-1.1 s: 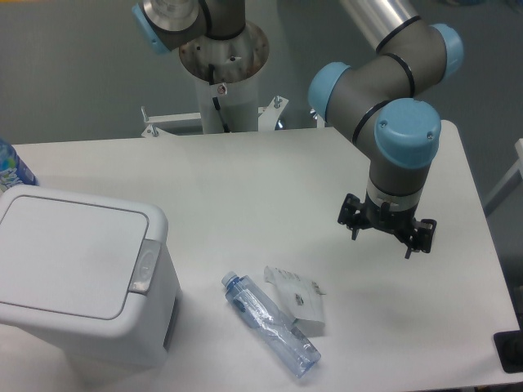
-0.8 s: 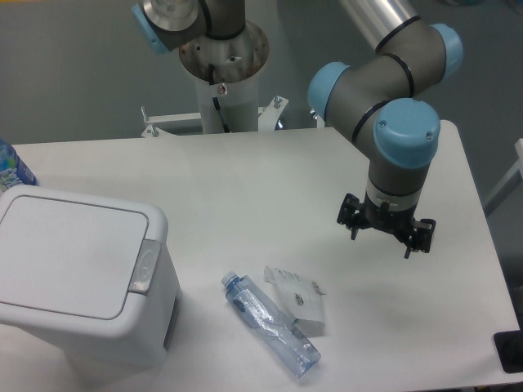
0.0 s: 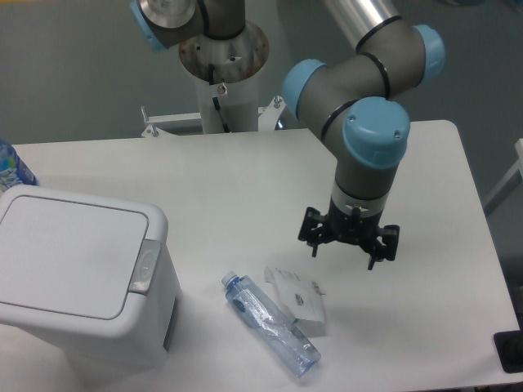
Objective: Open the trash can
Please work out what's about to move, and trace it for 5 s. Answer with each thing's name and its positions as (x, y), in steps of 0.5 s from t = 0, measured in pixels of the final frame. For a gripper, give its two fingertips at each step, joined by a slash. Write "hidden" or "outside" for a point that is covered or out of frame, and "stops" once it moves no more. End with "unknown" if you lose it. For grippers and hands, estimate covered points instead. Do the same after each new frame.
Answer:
white trash can lid: (67, 256) (67, 256) (67, 256) (67, 256) (67, 256) (67, 256) (67, 256) (67, 256) (67, 256) (43, 244) (10, 227)
gripper: (370, 263)/(319, 251) (345, 273)/(290, 268) (295, 282)/(235, 279) (223, 278)/(159, 269) (214, 279)/(150, 269) (214, 280)/(151, 270) stops

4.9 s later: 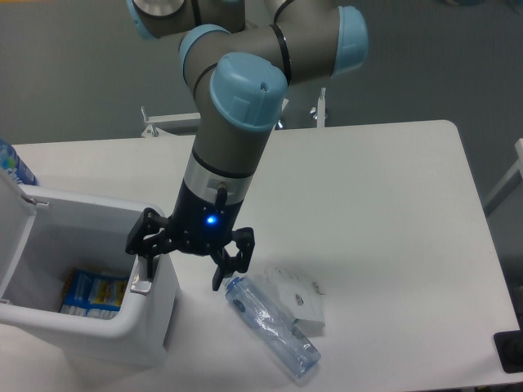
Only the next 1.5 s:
gripper: (213, 284)/(151, 274) (250, 279)/(188, 272) (330, 275)/(270, 269) (385, 267)/(330, 260)

